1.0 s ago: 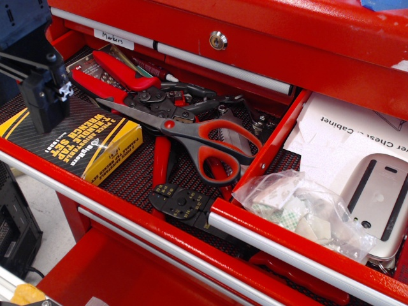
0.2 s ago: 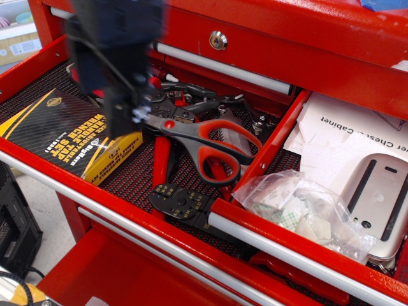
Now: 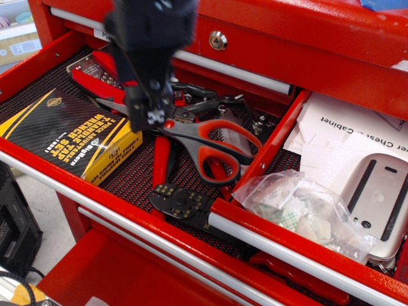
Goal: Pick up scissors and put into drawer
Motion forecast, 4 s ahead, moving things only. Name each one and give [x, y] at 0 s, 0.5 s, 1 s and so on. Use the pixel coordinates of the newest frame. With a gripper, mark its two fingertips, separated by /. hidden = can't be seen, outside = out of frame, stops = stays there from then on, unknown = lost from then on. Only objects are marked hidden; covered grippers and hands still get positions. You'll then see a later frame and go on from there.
scissors with red and grey handles: [190, 135] [190, 135] [190, 135] [190, 135] [189, 137] [174, 124] [159, 110] [158, 72] [255, 89]
black robot gripper: [144, 132]/[151, 117] [160, 135]/[176, 106] [170, 142]/[193, 106] [164, 148]/[189, 116] [164, 138]/[178, 120] [149, 127]/[161, 110] [133, 115]/[143, 99] [129, 80]/[136, 65] [224, 105]/[226, 88]

